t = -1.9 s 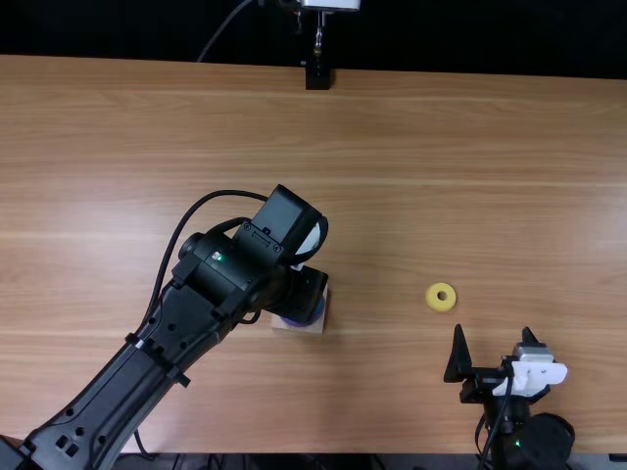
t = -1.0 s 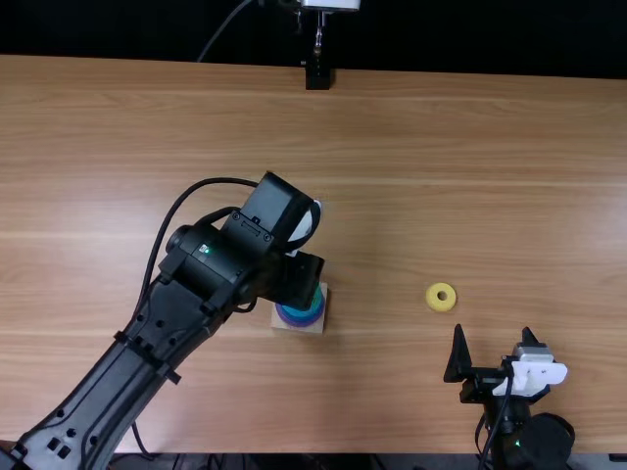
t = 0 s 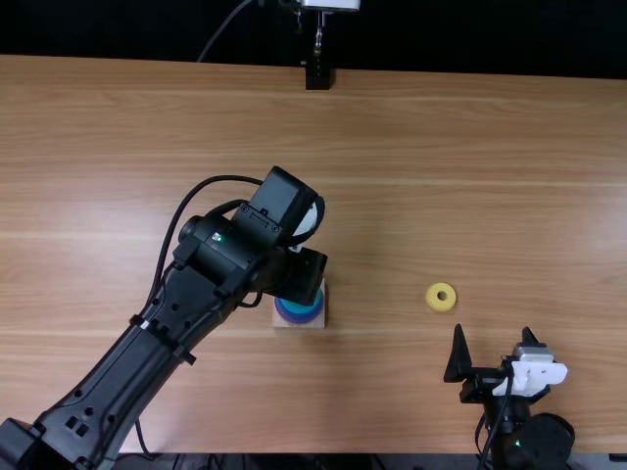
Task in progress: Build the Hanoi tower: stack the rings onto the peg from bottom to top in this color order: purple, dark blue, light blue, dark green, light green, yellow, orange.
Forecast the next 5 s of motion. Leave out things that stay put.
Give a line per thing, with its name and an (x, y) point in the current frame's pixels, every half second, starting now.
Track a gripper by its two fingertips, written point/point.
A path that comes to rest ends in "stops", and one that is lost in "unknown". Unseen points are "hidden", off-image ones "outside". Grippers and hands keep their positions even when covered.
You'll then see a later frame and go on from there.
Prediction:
light green ring: hidden hidden hidden hidden (305, 272) (305, 272) (305, 272) (304, 273) (301, 286) stops
robot's left gripper: (282, 270)/(317, 280) (279, 270)/(319, 282) (273, 265)/(328, 280) (267, 264)/(325, 280) (283, 266)/(305, 272) (301, 254)/(306, 256) (305, 256)/(305, 256) (307, 256)/(307, 256) (307, 260)/(307, 260) (265, 241)/(297, 247) (149, 245)/(205, 241)

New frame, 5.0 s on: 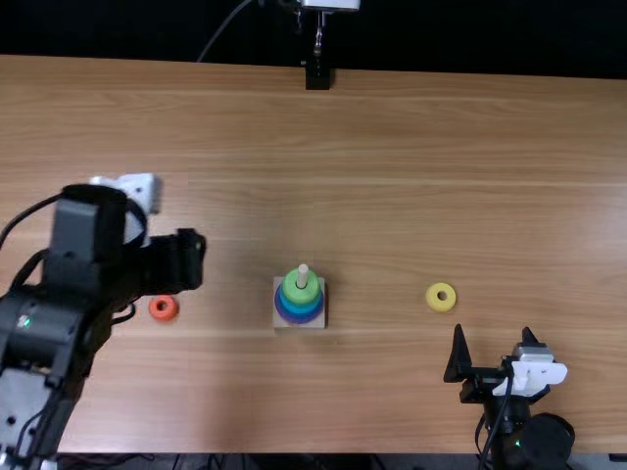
robot's left gripper: (149, 245)/(205, 241) (106, 289)/(167, 283) (115, 337)/(177, 343) (111, 343)/(174, 349) (106, 336)/(170, 341) stops
robot's right gripper: (458, 326)/(523, 327) (458, 326)/(523, 327) (458, 326)/(523, 327) (458, 326)/(523, 327) (458, 326)/(523, 327) (458, 326)/(523, 327) (458, 326)/(523, 327) (458, 326)/(523, 327) (458, 326)/(523, 327) (475, 323)/(544, 326) (500, 283)/(571, 290)

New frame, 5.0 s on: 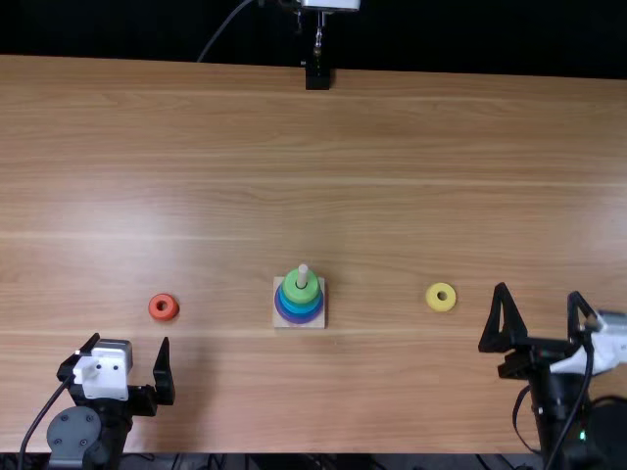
robot's right gripper: (500, 283)/(571, 290) (461, 265)/(527, 266) (426, 280)/(482, 290) (408, 283)/(462, 291) (406, 288)/(459, 295) (427, 288)/(454, 292) (398, 269)/(428, 269) (358, 268)/(390, 260) (315, 257)/(349, 244) (293, 266)/(325, 251) (284, 271)/(315, 256)

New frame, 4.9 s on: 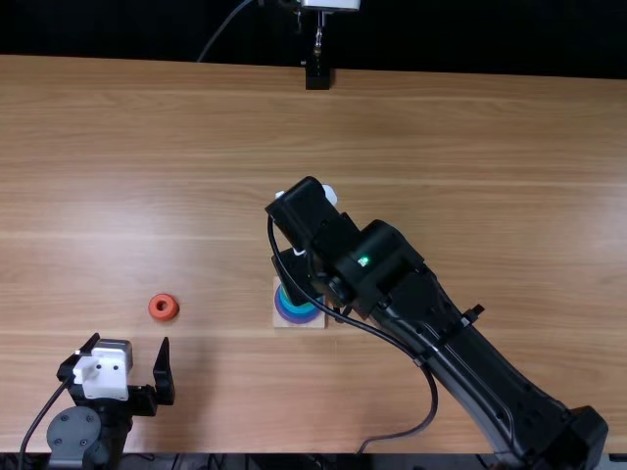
robot's right gripper: (284, 271)/(315, 256) (281, 273)/(312, 258) (262, 261)/(312, 237) (302, 226)/(364, 207) (451, 206)/(522, 210) (489, 295)/(561, 301) (468, 319)/(533, 325) (466, 321)/(530, 326) stops

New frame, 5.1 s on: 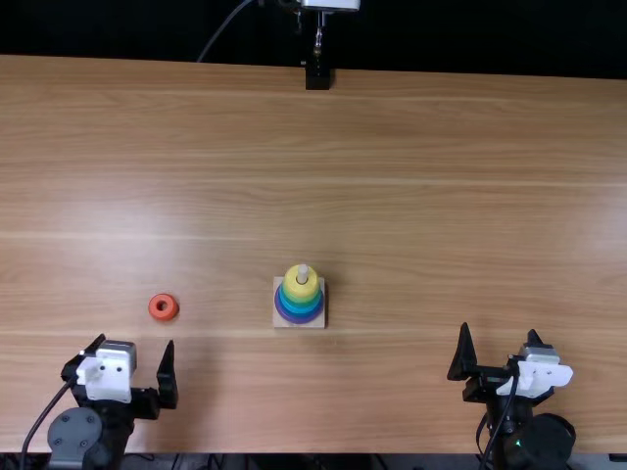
robot's left gripper: (105, 334)/(170, 340) (74, 331)/(146, 330) (84, 339)/(152, 335) (115, 306)/(176, 308) (124, 304)/(182, 306) (126, 308)/(183, 310) (143, 291)/(168, 292) (136, 295)/(175, 297) (132, 302)/(184, 305) (131, 302)/(187, 305) (129, 309)/(187, 312)

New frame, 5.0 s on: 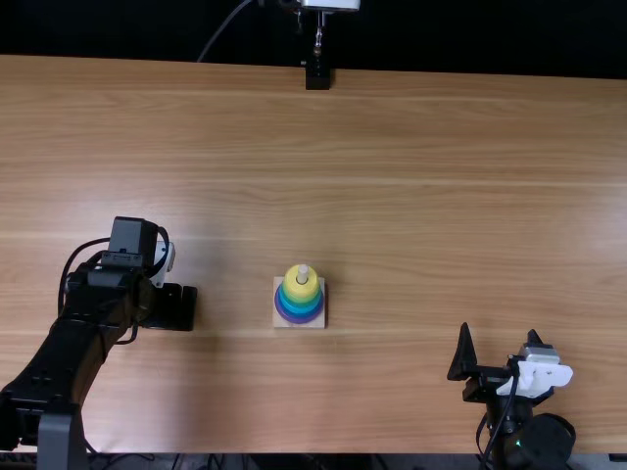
robot's left gripper: (129, 309)/(187, 312) (140, 310)/(175, 312) (145, 311)/(170, 313) (144, 310)/(161, 311) (137, 316)/(168, 319) (130, 321)/(179, 325) (129, 327)/(184, 334) (131, 320)/(188, 328) (137, 321)/(181, 327) (143, 322)/(170, 326) (138, 298)/(167, 302)

